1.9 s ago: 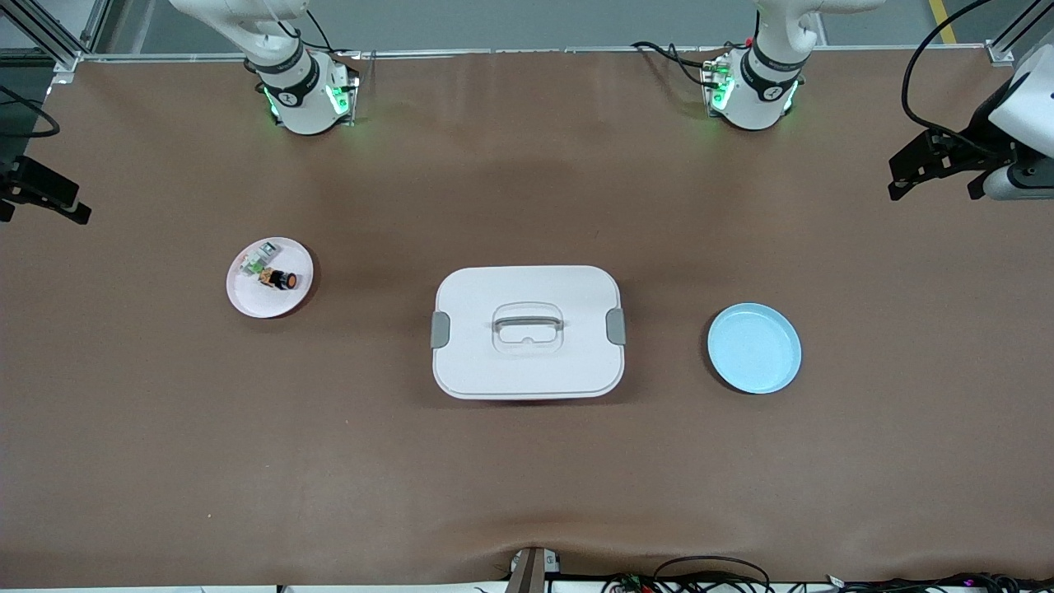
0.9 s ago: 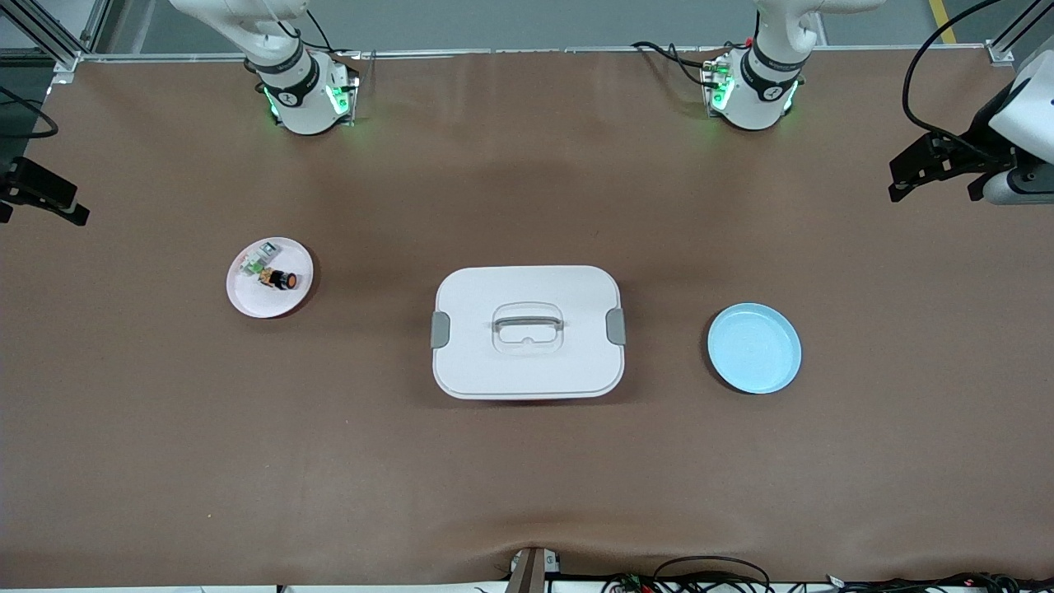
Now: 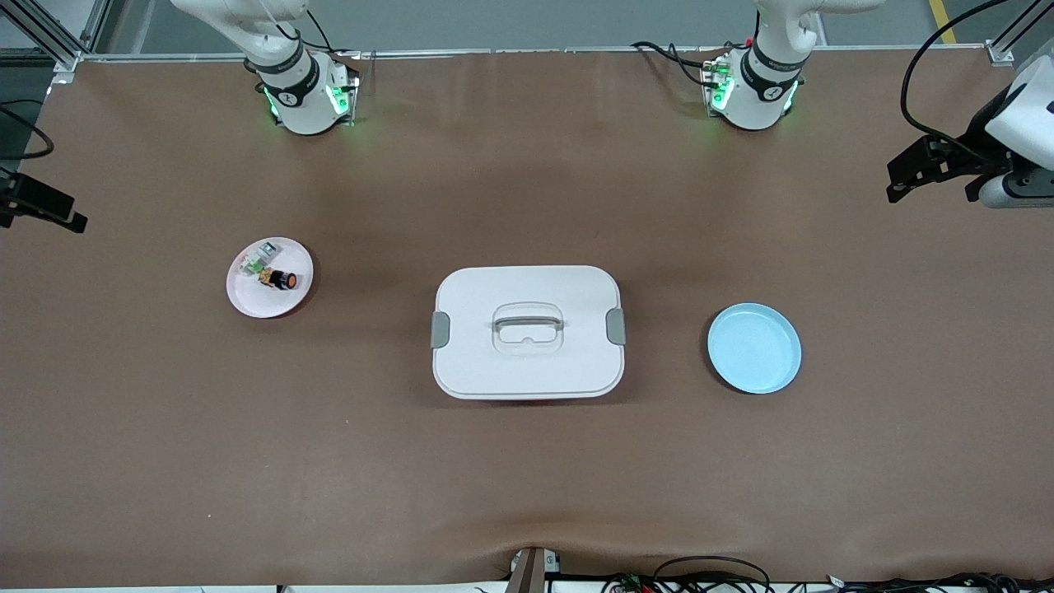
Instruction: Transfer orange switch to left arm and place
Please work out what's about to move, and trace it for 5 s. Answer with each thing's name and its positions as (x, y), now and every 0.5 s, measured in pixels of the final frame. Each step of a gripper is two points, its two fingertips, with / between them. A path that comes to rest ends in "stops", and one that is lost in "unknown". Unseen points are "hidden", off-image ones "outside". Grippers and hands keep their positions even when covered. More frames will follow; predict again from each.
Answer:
robot's right gripper: (14, 221)/(82, 226) (95, 242)/(151, 247) (163, 254)/(210, 261) (207, 272)/(250, 279) (236, 277)/(274, 285) (248, 276)/(284, 286) (255, 271)/(290, 280) (262, 270)/(297, 279) (263, 272)/(296, 280) (261, 277)/(292, 284) (260, 280)/(286, 287)

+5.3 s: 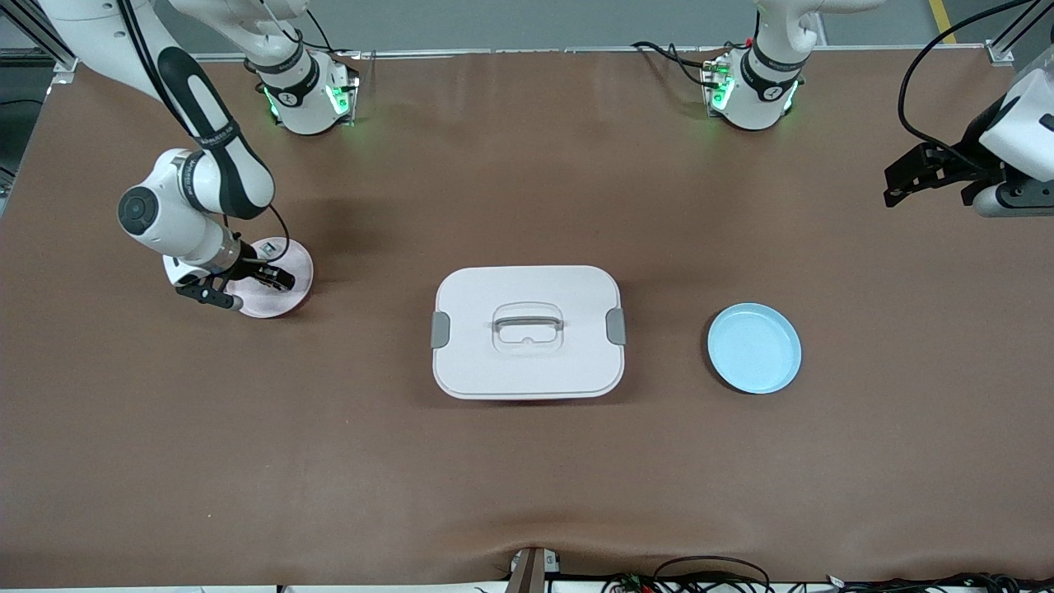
orange and black switch: (278, 280) (303, 269) (327, 257) (400, 241) (484, 238) (552, 243) (581, 242) (596, 238) (609, 239) (622, 251) (639, 270)
robot's left gripper: (890, 201)/(961, 199) (890, 201)/(961, 199) (889, 201)/(960, 199) (885, 202)/(956, 201) (833, 194)/(901, 201) (735, 177)/(793, 200) (657, 218)/(705, 237) (621, 241)/(663, 255) (589, 241)/(628, 253) (594, 247)/(610, 252) (613, 258)/(631, 264)
robot's right gripper: (261, 277)/(287, 285) (273, 263)/(296, 275) (313, 246)/(335, 267) (392, 225)/(409, 255) (482, 222)/(494, 260) (553, 232)/(562, 272) (581, 229)/(587, 271) (595, 224)/(600, 268) (611, 226)/(615, 270) (617, 230)/(620, 275) (620, 234)/(622, 281)

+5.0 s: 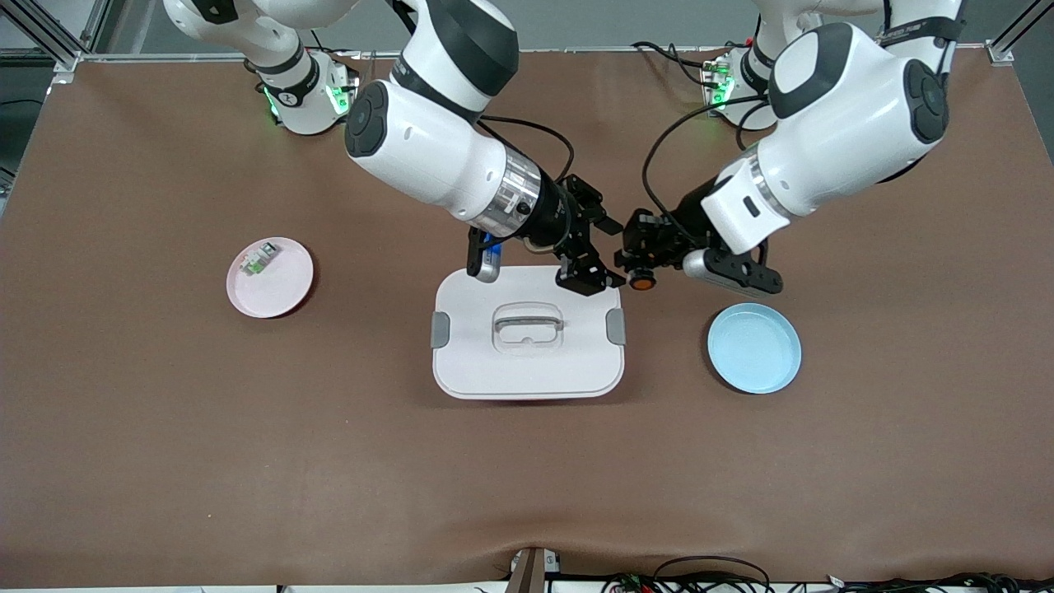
orange and black switch: (641, 272) (703, 285) (772, 297) (825, 298) hidden (810, 326) (794, 328) (773, 333) (760, 339) (752, 347) (752, 348)
robot's left gripper: (618, 261)/(636, 267) (679, 277)/(698, 282) (746, 286)/(767, 289) (813, 294)/(836, 298) (822, 302)/(842, 311) (816, 311)/(831, 325) (789, 320)/(798, 336) (768, 328)/(772, 344) (759, 336)/(761, 351) (756, 336)/(760, 363) (778, 343)/(791, 387)
robot's right gripper: (619, 234)/(621, 282) (590, 235)/(597, 294) (495, 239)/(523, 288) (375, 239)/(421, 272) (260, 251)/(317, 264) (197, 249)/(258, 257) (174, 247)/(237, 252) (115, 254)/(176, 254) (99, 252)/(163, 256) (70, 230)/(140, 244) (58, 235)/(126, 235)

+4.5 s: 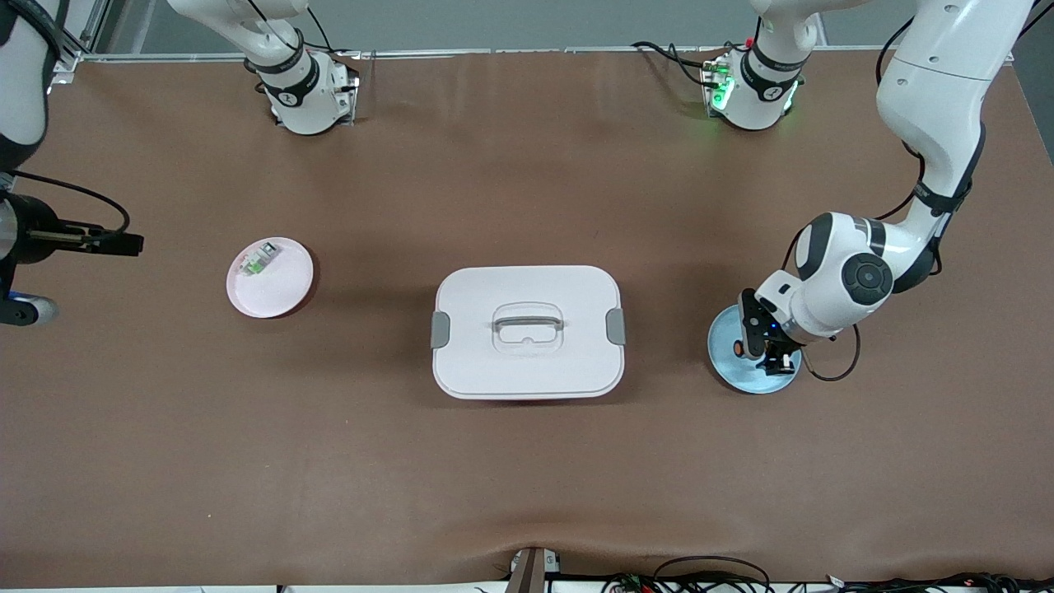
robot's left gripper: (757, 336)/(761, 364) (780, 343)/(795, 387) (813, 340)/(852, 382) (888, 333)/(949, 361) (906, 323)/(972, 329) (922, 305)/(988, 293) (938, 274)/(1007, 260) (948, 221)/(1023, 209) (924, 192)/(996, 184) (908, 185)/(980, 179) (917, 180)/(989, 173)
robot's right gripper: (69, 230)/(139, 243) (58, 235)/(126, 235) (54, 233)/(121, 232) (33, 222)/(103, 220) (48, 230)/(117, 228) (48, 221)/(118, 218) (45, 219)/(115, 216) (30, 217)/(103, 214) stops

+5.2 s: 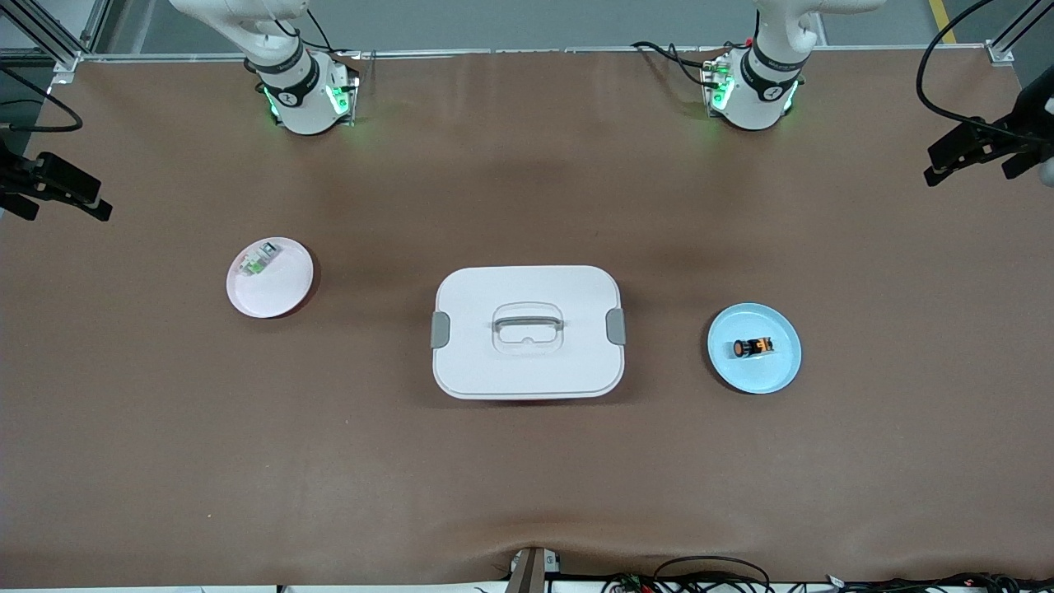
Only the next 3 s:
robot's left gripper: (930, 180)/(1001, 173) (938, 178)/(1010, 171) (934, 178)/(1006, 172) (938, 182)/(1011, 176) (929, 182)/(1002, 177) (903, 185)/(976, 183) (896, 192)/(968, 190)

